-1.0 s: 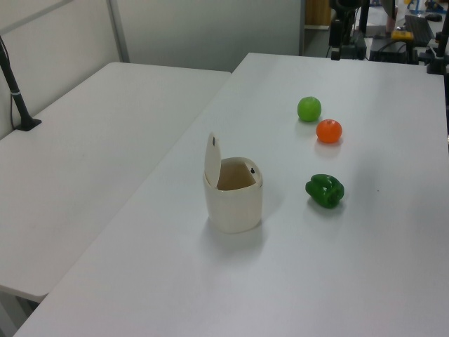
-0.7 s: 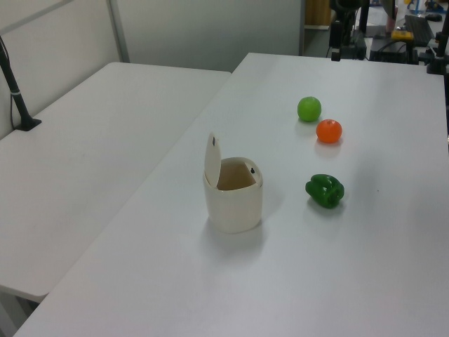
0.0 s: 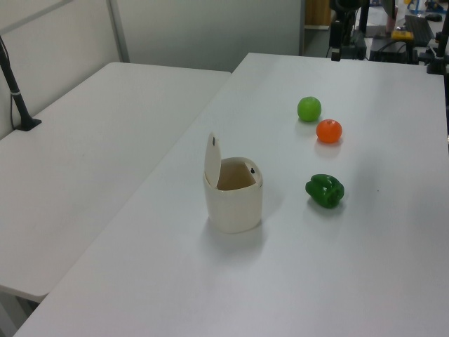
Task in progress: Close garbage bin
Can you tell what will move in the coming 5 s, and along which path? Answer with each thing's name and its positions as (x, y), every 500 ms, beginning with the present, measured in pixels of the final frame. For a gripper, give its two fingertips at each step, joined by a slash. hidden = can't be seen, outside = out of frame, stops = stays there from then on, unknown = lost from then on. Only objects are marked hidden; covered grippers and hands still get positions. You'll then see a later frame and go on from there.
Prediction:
gripper: (345, 47)/(336, 61) (345, 47)/(336, 61) (344, 48)/(336, 61) (341, 57)/(340, 59) (338, 60)/(337, 60) (290, 68)/(290, 69) (248, 83)/(248, 83) (212, 108)/(212, 109) (199, 134)/(199, 134) (202, 139)/(202, 139) (211, 141)/(211, 141)

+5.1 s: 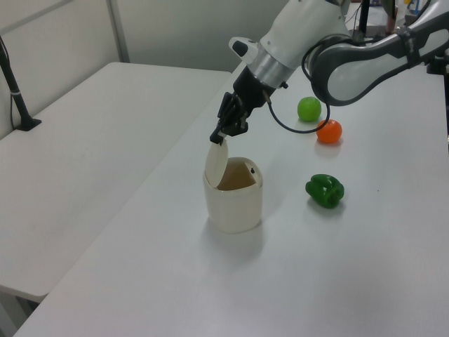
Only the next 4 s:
cream garbage bin lid: (217, 161) (225, 166) (231, 172) stops
gripper: (213, 141)/(213, 141) (232, 149)/(232, 149) (241, 161)/(241, 161) (242, 168)/(242, 168) (242, 169)/(243, 169) (242, 168)/(243, 169) (261, 135)/(261, 135) (307, 93)/(307, 93) (339, 59)/(339, 59)

